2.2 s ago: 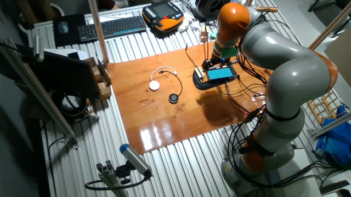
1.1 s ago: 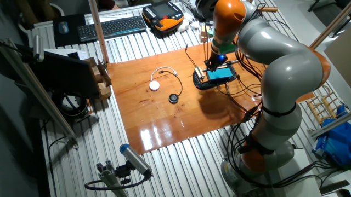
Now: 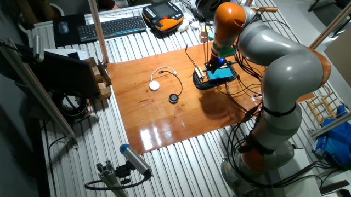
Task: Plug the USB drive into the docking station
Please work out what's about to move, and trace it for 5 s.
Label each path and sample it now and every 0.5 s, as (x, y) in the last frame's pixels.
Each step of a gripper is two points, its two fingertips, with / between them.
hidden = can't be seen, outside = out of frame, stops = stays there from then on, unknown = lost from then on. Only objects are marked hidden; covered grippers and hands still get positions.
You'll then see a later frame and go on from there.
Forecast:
gripper: (212, 73)/(212, 73) (210, 74)/(210, 74) (211, 73)/(211, 73) (210, 73)/(210, 73) (210, 72)/(210, 72) (209, 71)/(209, 71) (209, 71)/(209, 71) (209, 71)/(209, 71) (210, 70)/(210, 70) (210, 66)/(210, 66) (210, 65)/(210, 65)

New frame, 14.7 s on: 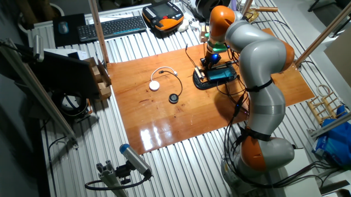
small USB drive: (208, 70) (208, 70) (208, 70) (208, 70) (208, 69) (209, 67) (209, 66) (208, 65) (206, 65) (203, 65) (202, 65)
gripper: (204, 69)/(208, 68) (204, 69)/(208, 69) (206, 69)/(207, 69) (206, 69)/(207, 69) (206, 69)/(207, 68) (206, 67)/(208, 67) (207, 64)/(209, 64) (206, 63)/(208, 63) (204, 62)/(206, 61) (202, 63)/(204, 63) (201, 65)/(203, 64)

